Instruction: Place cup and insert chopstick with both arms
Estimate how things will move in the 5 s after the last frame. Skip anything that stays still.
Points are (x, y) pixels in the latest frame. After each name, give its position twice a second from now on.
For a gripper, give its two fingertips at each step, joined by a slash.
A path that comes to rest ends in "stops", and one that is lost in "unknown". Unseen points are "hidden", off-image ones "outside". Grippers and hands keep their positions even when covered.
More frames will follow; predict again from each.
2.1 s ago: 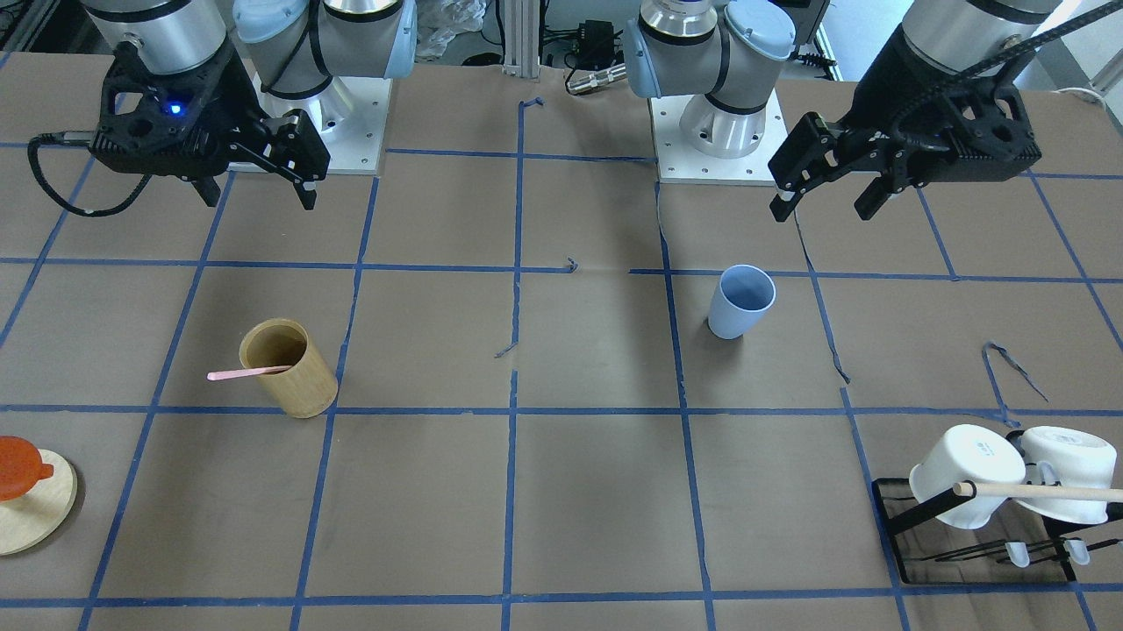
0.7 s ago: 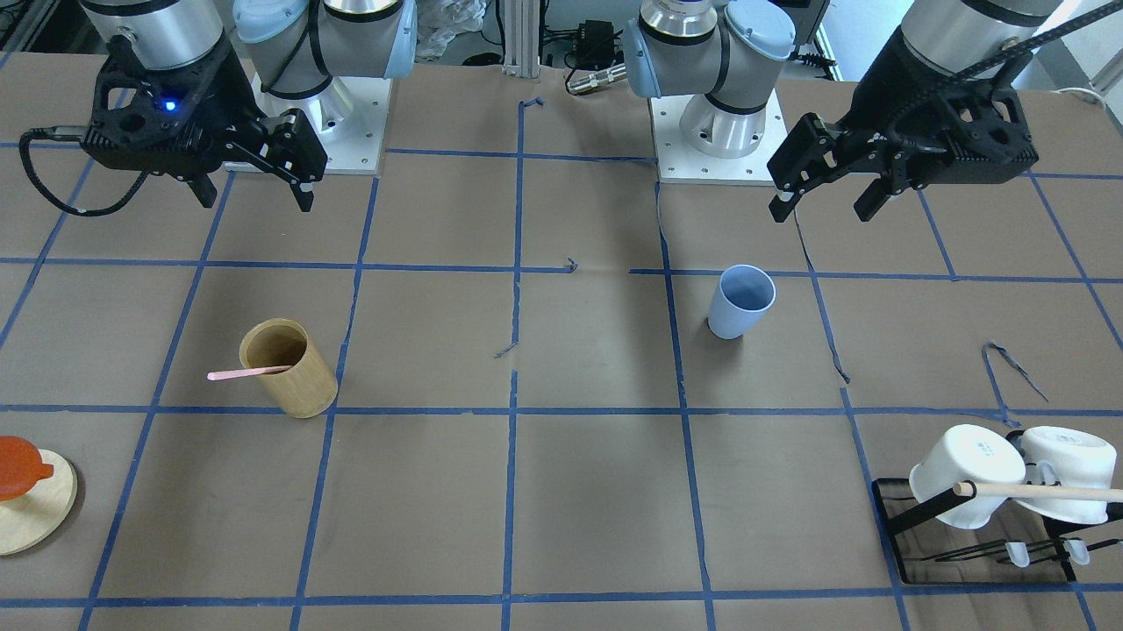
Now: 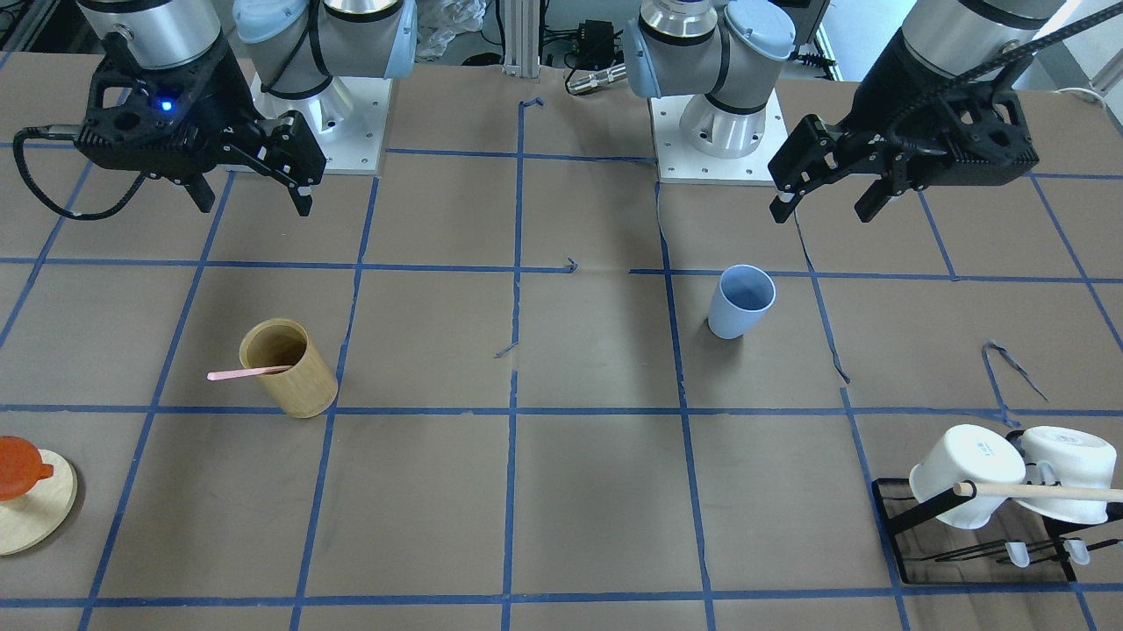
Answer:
light blue cup: (741, 301) (741, 301) (741, 301) (741, 301) (741, 301) (741, 301) (731, 311) (655, 351) (578, 391) (536, 411) (509, 422)
pink chopstick: (258, 372) (258, 372) (258, 372) (258, 372) (258, 372) (258, 372) (258, 372) (252, 362) (242, 350) (213, 330) (229, 322)
robot's left gripper: (862, 207)/(780, 213) (850, 221)/(771, 227) (824, 270)/(752, 274) (777, 267)/(714, 269) (761, 263)/(703, 265) (734, 266)/(719, 267) (726, 274)/(723, 274) (653, 316)/(650, 318) (552, 368)/(549, 370) (508, 390)/(504, 392) (506, 394)/(503, 396)
robot's right gripper: (305, 211)/(215, 207) (289, 222)/(200, 216) (254, 276)/(168, 266) (262, 356)/(182, 346) (266, 375)/(200, 367) (250, 376)/(221, 372) (239, 374)/(232, 374) (230, 372)/(223, 371) (219, 349)/(211, 348) (185, 322)/(177, 321) (169, 298)/(159, 297)

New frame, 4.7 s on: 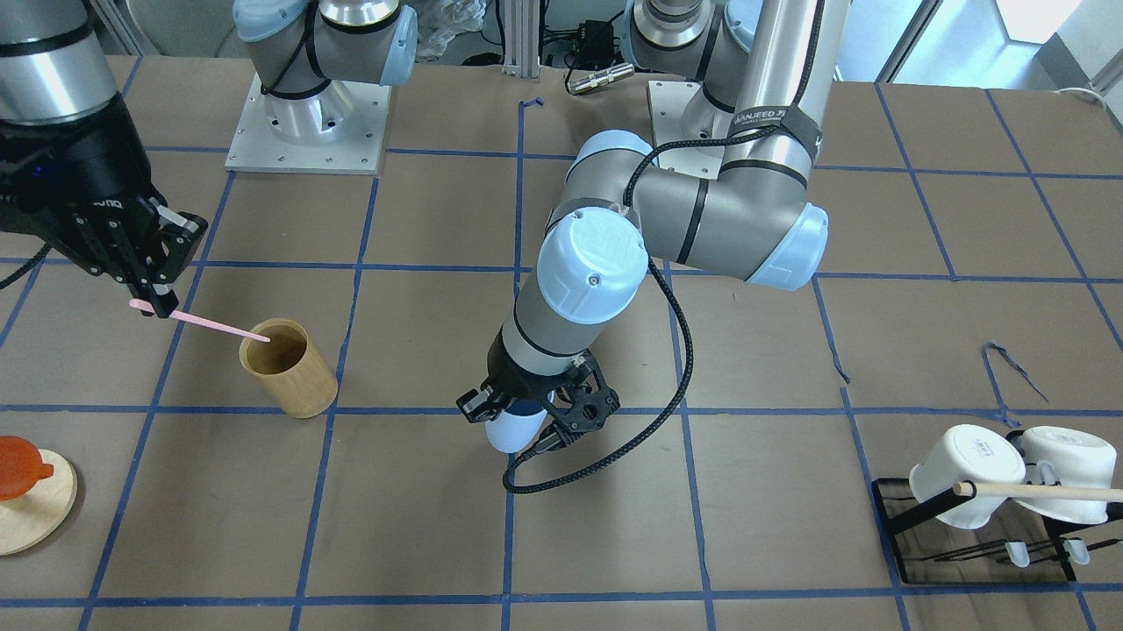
pink chopstick: (200, 321) (255, 323) (317, 331) (397, 352) (447, 371) (449, 388) (451, 405) (453, 417) stops
robot's left gripper: (506, 393)/(503, 395) (513, 389)/(496, 401) (564, 384)/(505, 421) (684, 330)/(613, 358) (770, 198)/(685, 209) (814, 190)/(726, 191) (831, 181)/(744, 182) (850, 182)/(764, 186) (859, 182)/(773, 188) (849, 174)/(767, 183) (848, 170)/(766, 180)
robot's right gripper: (164, 309)/(155, 308) (206, 301)/(197, 301) (286, 305)/(276, 305) (372, 321)/(363, 322) (445, 346)/(437, 346) (464, 364)/(455, 365) (480, 363)/(435, 365) (461, 312)/(370, 310) (367, 256)/(278, 247) (314, 222)/(225, 214) (297, 208)/(208, 198)

